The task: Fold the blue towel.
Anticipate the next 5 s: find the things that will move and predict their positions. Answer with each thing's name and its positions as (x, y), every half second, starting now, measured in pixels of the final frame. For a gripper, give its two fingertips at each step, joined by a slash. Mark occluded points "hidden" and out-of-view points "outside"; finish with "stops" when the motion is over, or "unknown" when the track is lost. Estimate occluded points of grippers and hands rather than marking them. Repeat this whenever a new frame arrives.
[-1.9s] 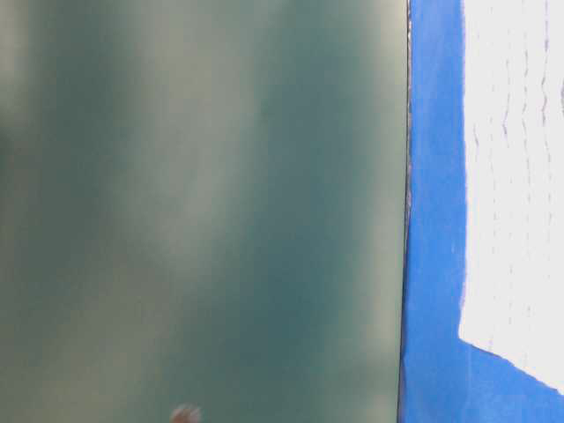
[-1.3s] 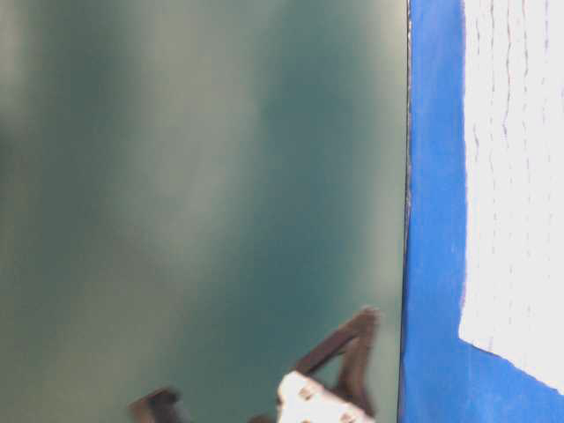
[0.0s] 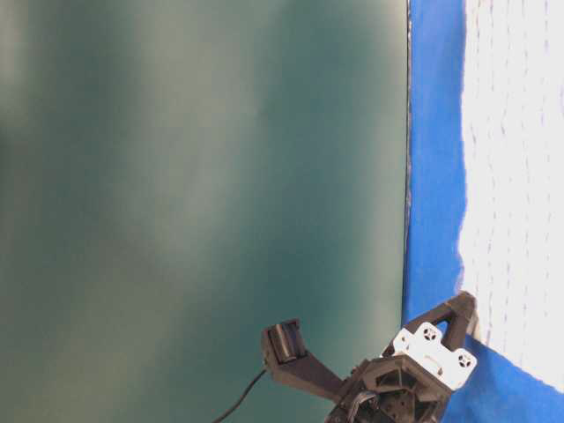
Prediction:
white towel with blue stripes: (516, 172) (511, 176) (499, 176) (494, 176) (528, 207) (544, 211) (550, 197) stops
left gripper: (472, 297)/(466, 293) (459, 311)/(453, 307) (434, 308)/(428, 304) (434, 321)/(427, 315) (485, 358)/(476, 351) (514, 379)/(506, 370) (543, 397)/(510, 374) (517, 379)/(479, 362) (521, 371)/(483, 359) (543, 371)/(509, 363) (551, 378)/(534, 369)

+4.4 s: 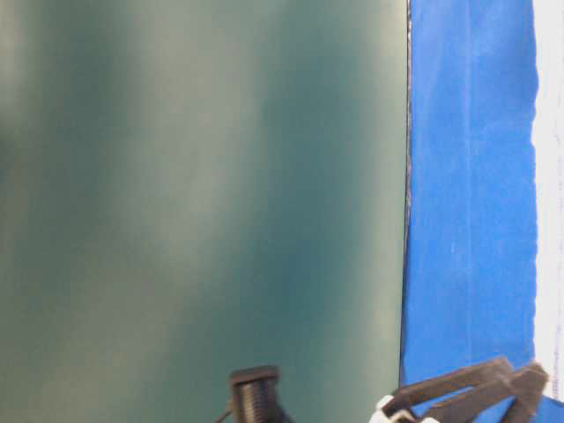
white towel with blue stripes: (551, 194) (551, 194) (543, 195) (503, 199) (461, 203) (460, 203) (462, 160) (466, 114) (445, 56) (397, 7) (495, 52)
left gripper: (542, 370)/(505, 361) (549, 377)/(529, 368) (536, 381)/(529, 374) (445, 381)/(437, 373) (349, 382)/(342, 374) (352, 375)/(345, 366) (378, 259)/(368, 249) (397, 140)/(386, 130) (403, 67)/(392, 57) outside (562, 0)/(548, 0)
right gripper: outside outside outside outside outside outside outside (305, 87)/(309, 83) (303, 108)/(307, 104) outside (357, 130)/(360, 125)

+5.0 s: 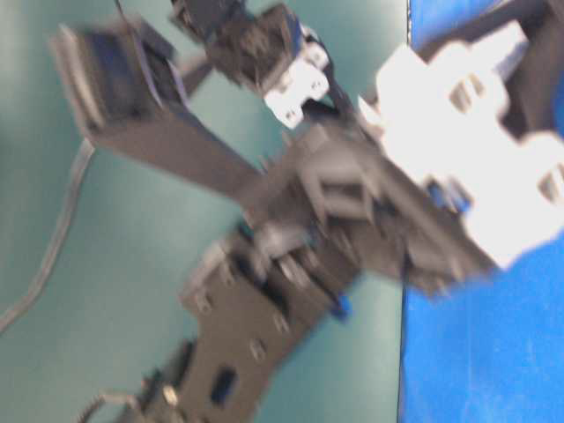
white towel with blue stripes: (498, 53) (501, 110) (504, 117) (506, 120) (506, 120) (506, 120) (506, 120) (506, 120) (506, 120) (505, 120) (500, 119)
left gripper: (562, 0)/(548, 0) (562, 101)/(562, 88) (562, 163)/(534, 146) (445, 242)/(413, 229) (239, 333)/(225, 328) (215, 348)/(205, 345) (304, 268)/(296, 265) (418, 198)/(413, 194) (457, 186)/(452, 182) (448, 190)/(443, 186) (432, 191)/(427, 187)
right gripper: (357, 130)/(360, 125) (365, 159)/(368, 154) (375, 147)/(370, 132) outside outside (234, 1)/(238, 0) (304, 32)/(308, 29) (410, 73)/(415, 68) (451, 86)/(456, 81) (446, 87)/(451, 81) (428, 87)/(433, 81)

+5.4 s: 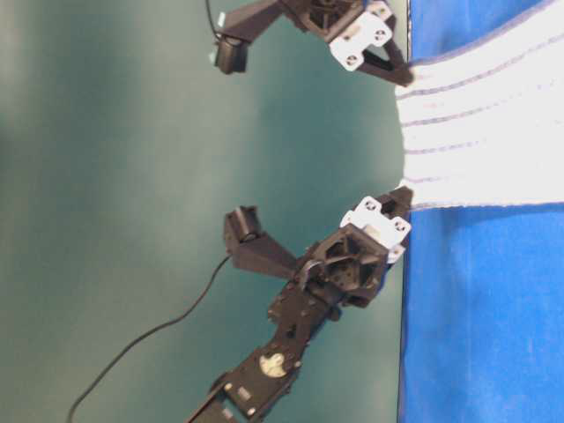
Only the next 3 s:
white towel with blue stripes: (490, 118) (485, 114) (495, 104) (523, 101) (529, 103) (534, 104) (539, 106)
left gripper: (411, 190)/(405, 187) (404, 187)/(399, 183) (441, 186)/(435, 181) (509, 182)/(500, 175) (491, 221)/(470, 205) (473, 260)/(439, 236) (455, 299)/(408, 267)
right gripper: (407, 85)/(412, 80) (404, 56)/(410, 49) (432, 14)/(439, 7) outside outside outside outside

